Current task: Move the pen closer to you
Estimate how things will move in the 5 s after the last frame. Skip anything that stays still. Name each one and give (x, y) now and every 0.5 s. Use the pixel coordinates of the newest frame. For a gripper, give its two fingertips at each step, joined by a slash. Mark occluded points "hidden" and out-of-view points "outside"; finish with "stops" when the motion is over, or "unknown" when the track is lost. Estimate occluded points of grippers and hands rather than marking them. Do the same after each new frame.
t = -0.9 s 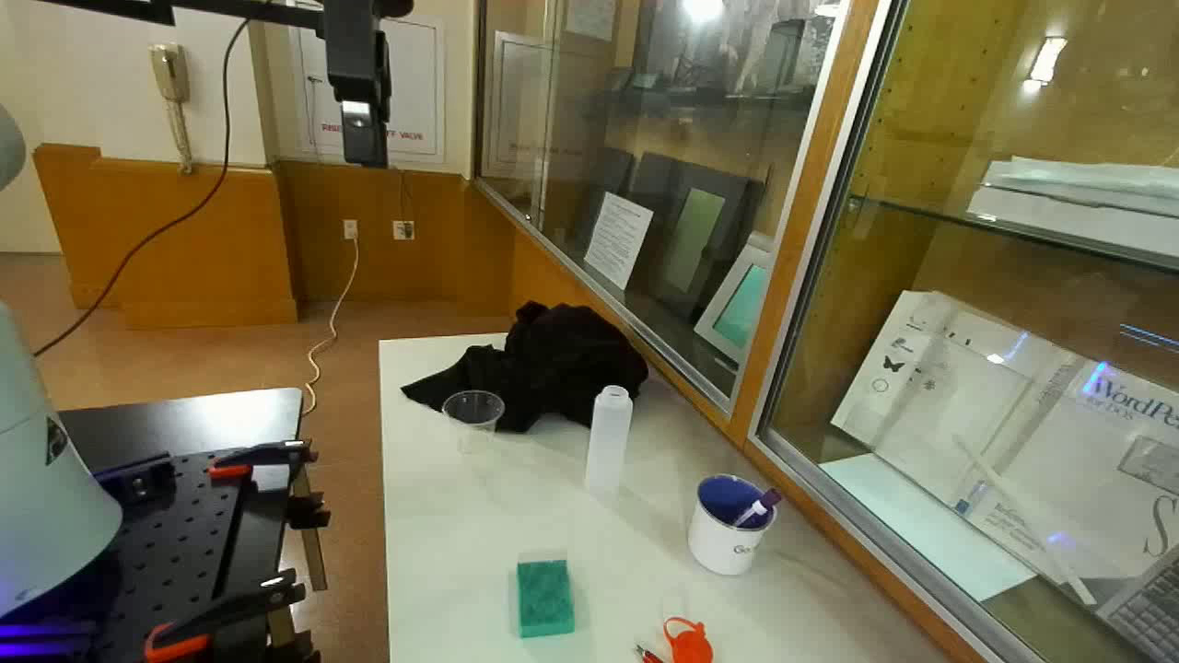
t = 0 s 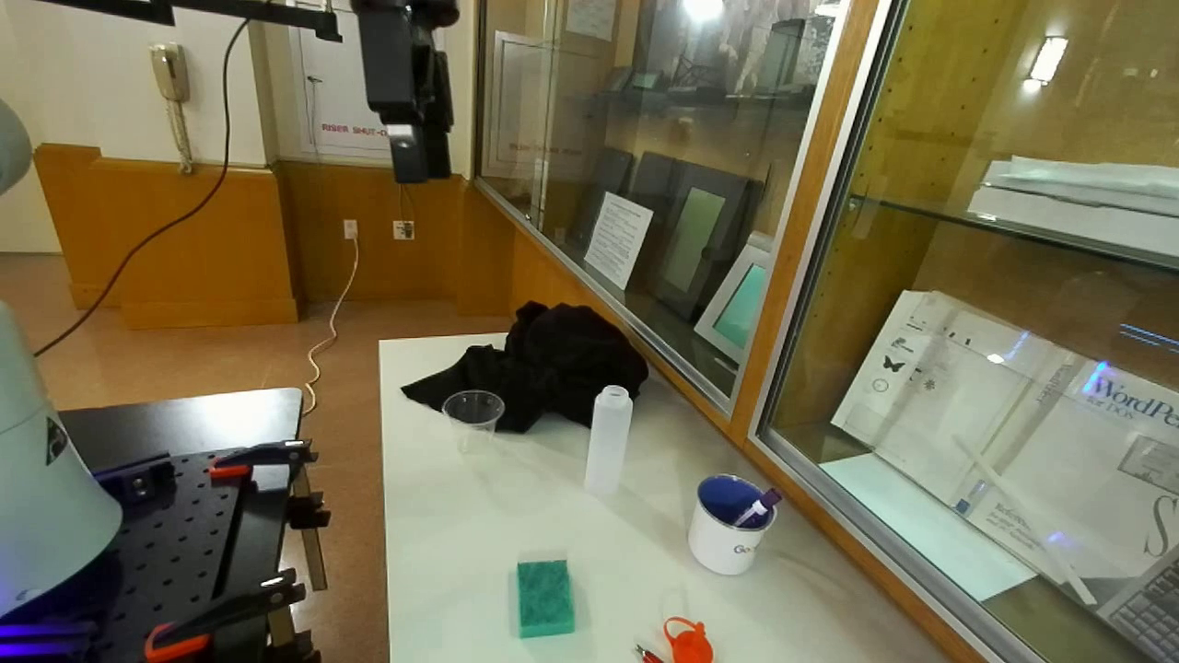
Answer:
gripper: (420, 182)/(440, 177) (537, 325)/(574, 288) (603, 505)/(668, 444) (610, 506)/(677, 446) (648, 574)/(719, 524) (659, 655)/(725, 608) outside outside outside outside outside

